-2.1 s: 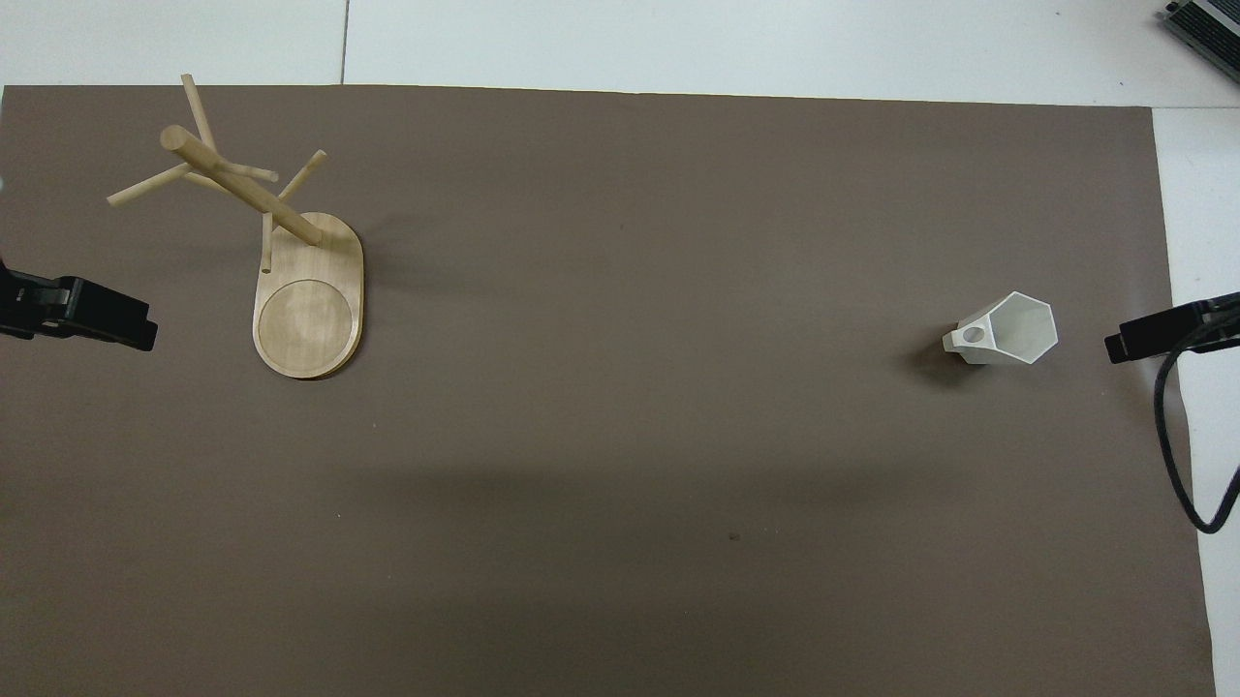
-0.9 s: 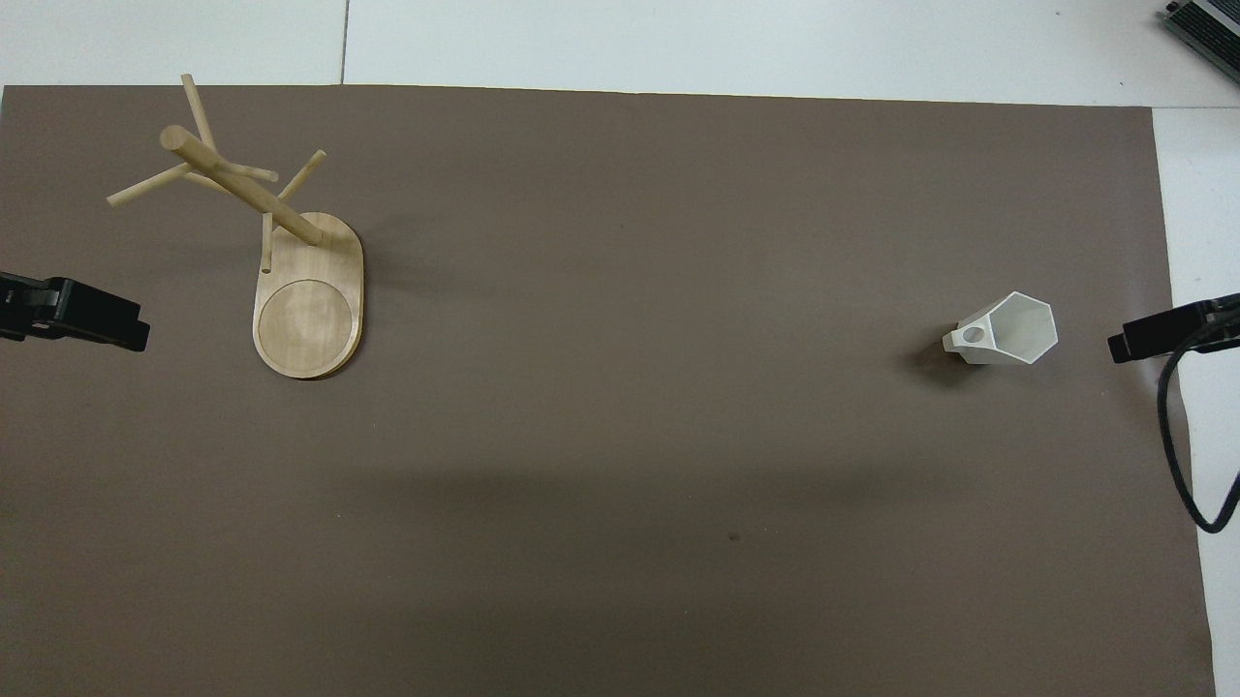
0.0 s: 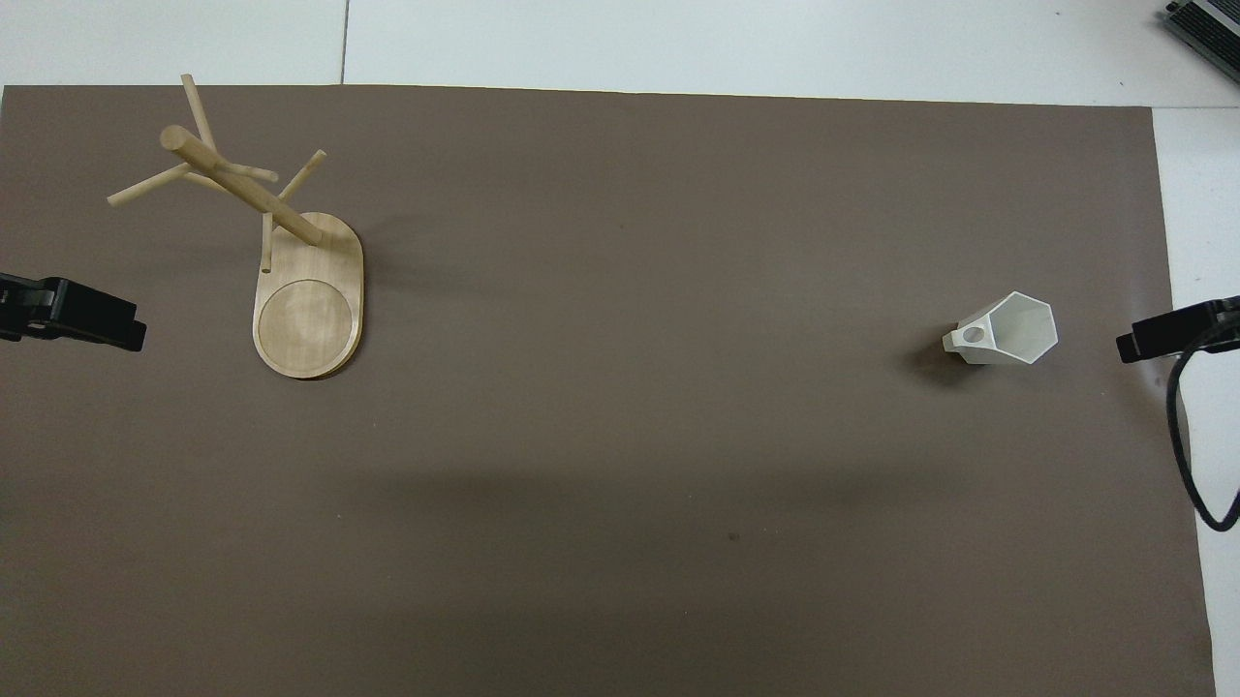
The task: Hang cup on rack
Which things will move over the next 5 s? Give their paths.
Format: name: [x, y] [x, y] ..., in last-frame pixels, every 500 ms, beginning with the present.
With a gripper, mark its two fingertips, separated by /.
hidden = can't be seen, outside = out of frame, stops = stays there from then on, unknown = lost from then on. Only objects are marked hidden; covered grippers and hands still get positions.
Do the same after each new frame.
robot's left gripper: [122, 335]/[6, 326] [122, 335]/[5, 326] [122, 335]/[5, 326] [122, 335]/[5, 326] [122, 335]/[5, 326] [122, 335]/[5, 326] [132, 337]/[15, 326] [135, 338]/[19, 328] [142, 341]/[27, 331] [148, 319]/[33, 308] [149, 322]/[35, 311]
robot's right gripper: [1231, 335]/[1129, 349] [1231, 335]/[1129, 349] [1231, 335]/[1129, 349] [1231, 335]/[1129, 349] [1230, 333]/[1129, 348] [1188, 320]/[1092, 332] [1154, 320]/[1066, 328] [1112, 300]/[1038, 310] [1073, 312]/[1004, 322] [1067, 323]/[1003, 331] [1035, 326]/[1023, 328]

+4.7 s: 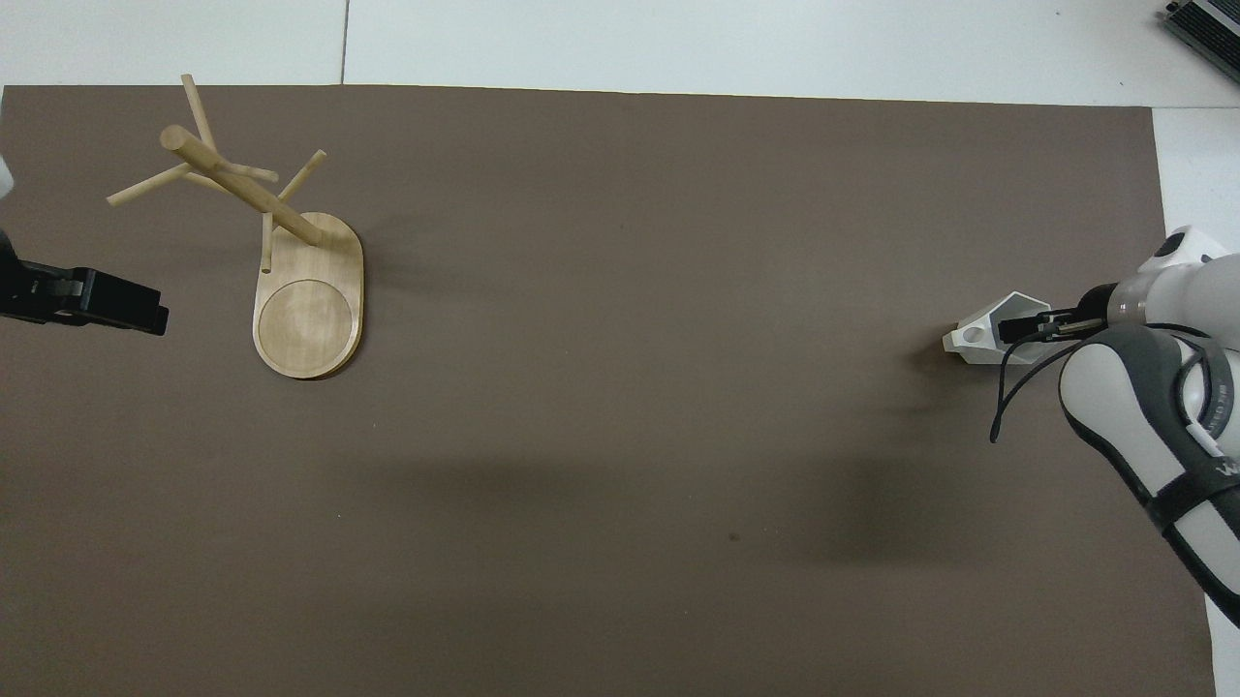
white faceted cup: [1004, 331] [1002, 329] [1007, 319] [1004, 305] [966, 287] [842, 296] [657, 320] [513, 310] [456, 302] [440, 300] [442, 298]
robot's left gripper: [150, 320]/[36, 310] [149, 322]/[35, 312] [151, 311]/[37, 300] [184, 296]/[72, 281] [205, 287]/[107, 238] [266, 313]/[200, 236] [301, 328]/[259, 234] [339, 376]/[316, 273] [396, 391]/[378, 286] [410, 368]/[389, 267] [424, 359]/[407, 281]
robot's right gripper: [1053, 324]/[1010, 330] [1030, 325]/[1027, 326] [1032, 322]/[1029, 322] [1074, 284]/[1071, 285] [980, 275]/[976, 276] [826, 291]/[823, 292] [638, 324]/[635, 324] [557, 318]/[553, 317] [496, 315]/[492, 313] stops

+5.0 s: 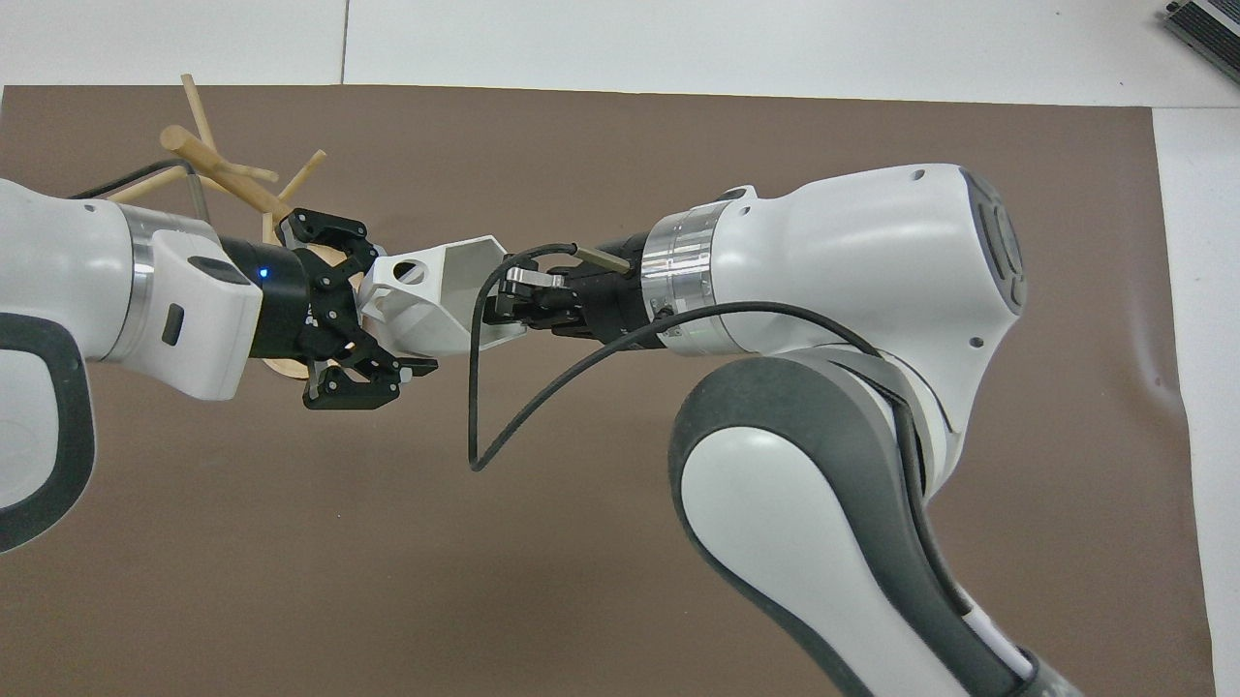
white faceted cup: [442, 298] [444, 298] [441, 298] [423, 292] [406, 286] [368, 259] [362, 239] [350, 224] [324, 208] [295, 199] [289, 201]
robot's left gripper: [424, 359]/[407, 281] [424, 358]/[409, 284] [421, 360]/[405, 287] [414, 356]/[398, 292] [366, 346]/[336, 297] [365, 317]/[319, 293] [382, 292]/[333, 283] [376, 272]/[327, 269] [343, 257]/[294, 256] [325, 252]/[277, 253] [305, 252]/[257, 256]
robot's right gripper: [495, 313]/[491, 311] [496, 312]/[492, 310] [511, 318]/[477, 306] [556, 312]/[487, 281] [647, 301]/[573, 261] [880, 265]/[796, 262] [1157, 247]/[1065, 243] [1231, 248]/[1125, 251] [1220, 279]/[1117, 280] [1190, 297]/[1094, 294] [1209, 299]/[1111, 295]

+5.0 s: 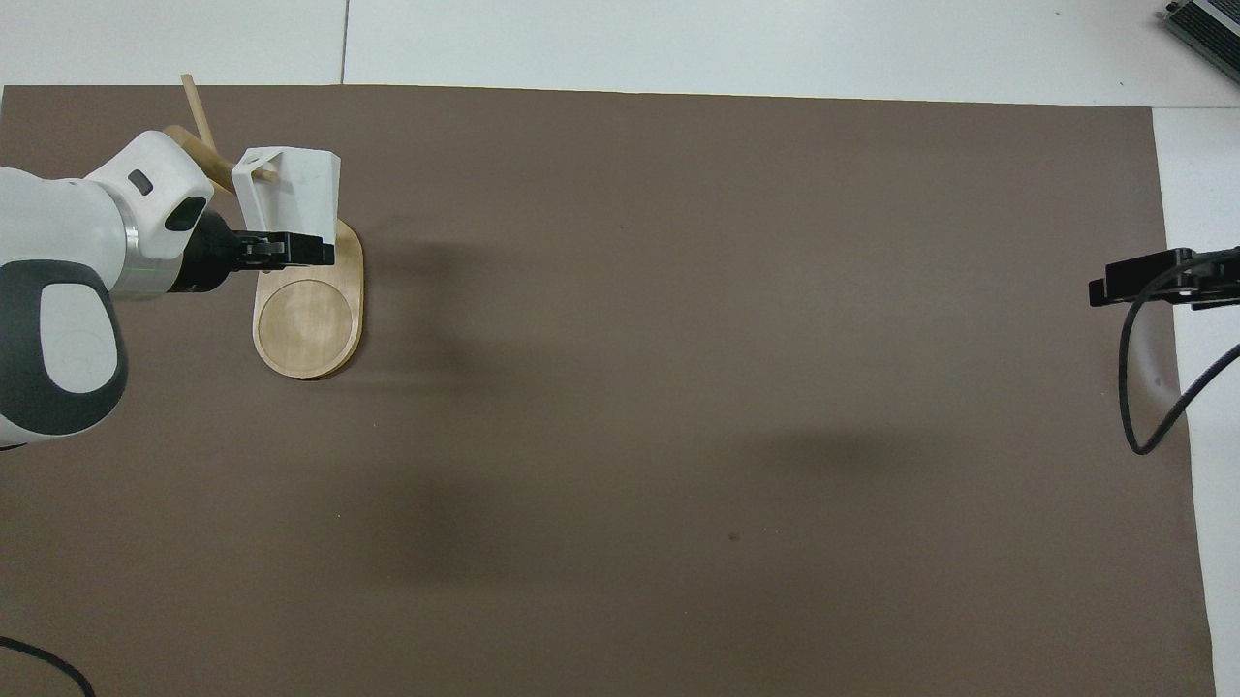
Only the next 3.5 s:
robot's left gripper: [305, 252]/[257, 256] [304, 250]/[238, 255] [225, 284]/[146, 286] [165, 310]/[67, 300] [106, 295]/outside [110, 313]/[2, 302] [117, 328]/[5, 311] [105, 332]/outside

